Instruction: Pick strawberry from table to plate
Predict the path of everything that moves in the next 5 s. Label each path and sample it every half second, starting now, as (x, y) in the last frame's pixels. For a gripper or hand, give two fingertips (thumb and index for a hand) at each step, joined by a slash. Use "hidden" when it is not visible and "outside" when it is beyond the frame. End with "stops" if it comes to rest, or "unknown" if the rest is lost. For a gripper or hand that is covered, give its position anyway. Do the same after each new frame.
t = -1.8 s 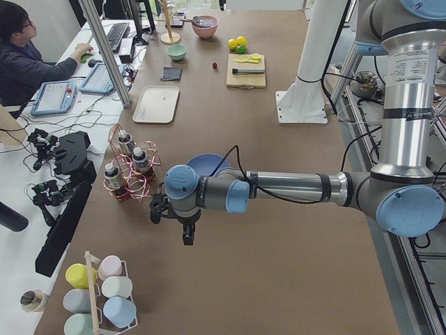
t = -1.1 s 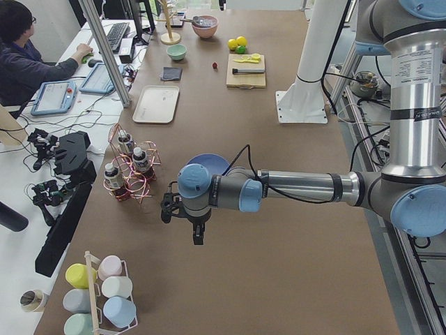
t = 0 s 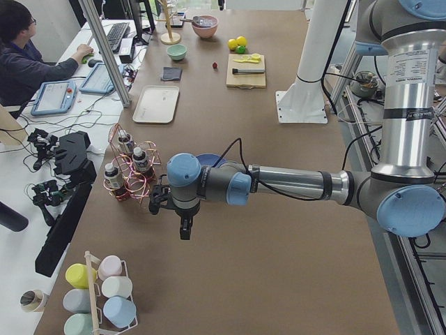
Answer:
blue plate: (208, 173) (208, 173) (208, 173) (208, 173) (208, 173) (208, 173) (208, 173) (208, 173) (205, 154) (201, 134) (199, 117)
robot's left gripper: (187, 236)/(190, 211) (174, 229)/(180, 205) (161, 207)/(169, 183) (166, 197)/(174, 177) (179, 200)/(185, 181) (185, 201)/(190, 184) (192, 203)/(196, 189) (199, 198)/(202, 186) (200, 187)/(200, 186) (195, 161)/(195, 160) (195, 132)/(195, 131)
robot's right gripper: (220, 7)/outside (218, 7)/(220, 0) (210, 7)/(209, 0) (208, 14)/(206, 9) (207, 24)/(205, 19) (207, 28)/(205, 22) stops

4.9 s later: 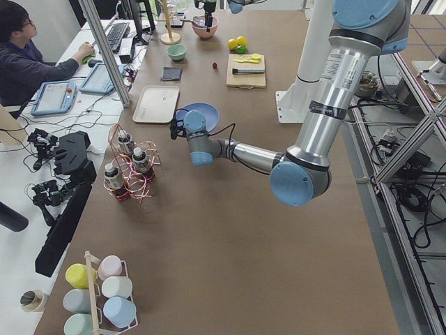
blue plate: (198, 118) (202, 113) (206, 107) (209, 103) stops
person's hand: (88, 46)/(94, 47) (86, 44)/(93, 46) (83, 41)/(93, 45) (81, 40)/(92, 44) (84, 42)/(93, 44) (85, 43)/(94, 44) (85, 41)/(93, 41) (85, 39)/(92, 38) (81, 42)/(87, 36) (78, 46)/(85, 37) (85, 46)/(91, 45)
robot's left gripper: (194, 137)/(194, 136) (202, 119)/(202, 118) (207, 118)/(207, 116) (206, 121)/(207, 110) (196, 137)/(198, 121) (176, 177)/(183, 160) (157, 217)/(170, 196) (157, 239)/(170, 216) (158, 244)/(171, 220) stops
robot's right gripper: (206, 29)/(204, 22) (206, 29)/(204, 23) (206, 29)/(205, 23) (206, 30)/(205, 24) (205, 36)/(204, 30) (205, 44)/(204, 38) (206, 49)/(206, 43) (210, 57)/(209, 50) (212, 64)/(212, 57) (212, 65)/(212, 61) (213, 66)/(212, 64)

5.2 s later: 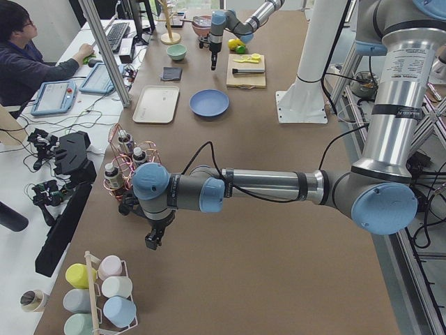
red strawberry: (213, 68) (210, 79) (211, 90) (212, 100) stops
robot's left gripper: (158, 244)/(171, 219) (160, 242)/(172, 217) (161, 244)/(173, 219) (166, 246)/(177, 220) (166, 246)/(177, 220) (166, 247)/(177, 220) (172, 251)/(182, 224) (176, 255)/(185, 228) (178, 263)/(187, 235) (183, 267)/(191, 239) (182, 265)/(192, 238)
robot's right gripper: (211, 67)/(211, 65) (208, 78)/(208, 75) (206, 96)/(207, 93) (209, 103)/(210, 99) (210, 104)/(211, 100) (205, 100)/(207, 91) (197, 75)/(199, 66) (201, 40)/(200, 30) (209, 17)/(205, 8) (220, 3)/outside outside

